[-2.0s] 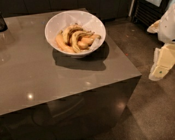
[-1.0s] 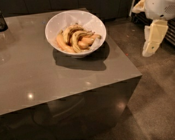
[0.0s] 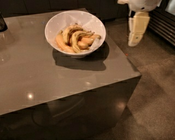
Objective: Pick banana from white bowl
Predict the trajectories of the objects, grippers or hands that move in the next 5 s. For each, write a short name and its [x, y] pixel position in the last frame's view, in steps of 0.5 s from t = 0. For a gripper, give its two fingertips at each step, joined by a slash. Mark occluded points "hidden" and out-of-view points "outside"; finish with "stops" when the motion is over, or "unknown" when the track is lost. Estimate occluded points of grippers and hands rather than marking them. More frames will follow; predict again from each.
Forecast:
robot gripper: [119, 2]/[132, 45] [104, 2]/[119, 40] [99, 0]/[114, 37] [93, 0]/[105, 32] [84, 0]/[95, 29] [82, 0]/[94, 30] [79, 3]/[92, 32] [79, 9]/[90, 31] [80, 15]/[87, 29] [81, 19]/[86, 28] [80, 19]/[85, 28]

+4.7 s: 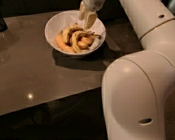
robot gripper: [81, 19]/[86, 28] [81, 20]/[86, 29] [84, 23]/[90, 32] [86, 25]/[95, 36] [87, 27]/[100, 40] [84, 19]/[104, 43] [82, 13]/[105, 42] [82, 13]/[104, 41] [81, 13]/[103, 40] [79, 12]/[101, 39] [79, 16]/[97, 37]

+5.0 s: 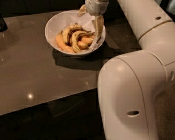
robot gripper: [79, 16]/[97, 37] [79, 18]/[96, 36] [80, 19]/[96, 36] [83, 18]/[97, 36] [86, 18]/[100, 36] [84, 18]/[98, 36] [81, 17]/[96, 35] [79, 19]/[91, 34] [78, 22]/[89, 34] [77, 24]/[88, 36] [78, 26]/[88, 37]

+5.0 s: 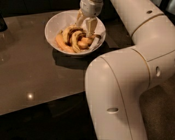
brown-spotted yellow banana: [78, 39] [78, 39] [78, 39] [78, 39] [78, 40] [78, 40] [78, 38] [78, 37] [78, 36] [76, 33] [76, 31]
robot gripper: [78, 26]/[88, 37] [78, 28]/[88, 37] [79, 29]/[88, 38] [80, 29]/[88, 38] [81, 31]/[87, 36] [81, 31]/[86, 36] [80, 28]/[85, 33] [80, 25]/[85, 31] [80, 23]/[85, 28] [77, 17]/[83, 23] [77, 14]/[82, 21]

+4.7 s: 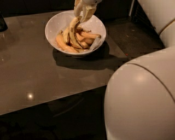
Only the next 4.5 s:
brown-spotted yellow banana: [76, 31] [76, 30] [76, 30] [72, 27] [69, 25] [67, 26] [64, 30] [62, 31] [56, 34] [51, 44]
robot gripper: [77, 15]/[82, 22] [77, 14]/[82, 21] [77, 14]/[82, 21] [71, 11]/[76, 17] [68, 9]/[73, 16] [65, 9]/[71, 17] [63, 12]/[68, 20] [61, 13]/[66, 21] [53, 15]/[59, 24] [48, 25]/[54, 34]

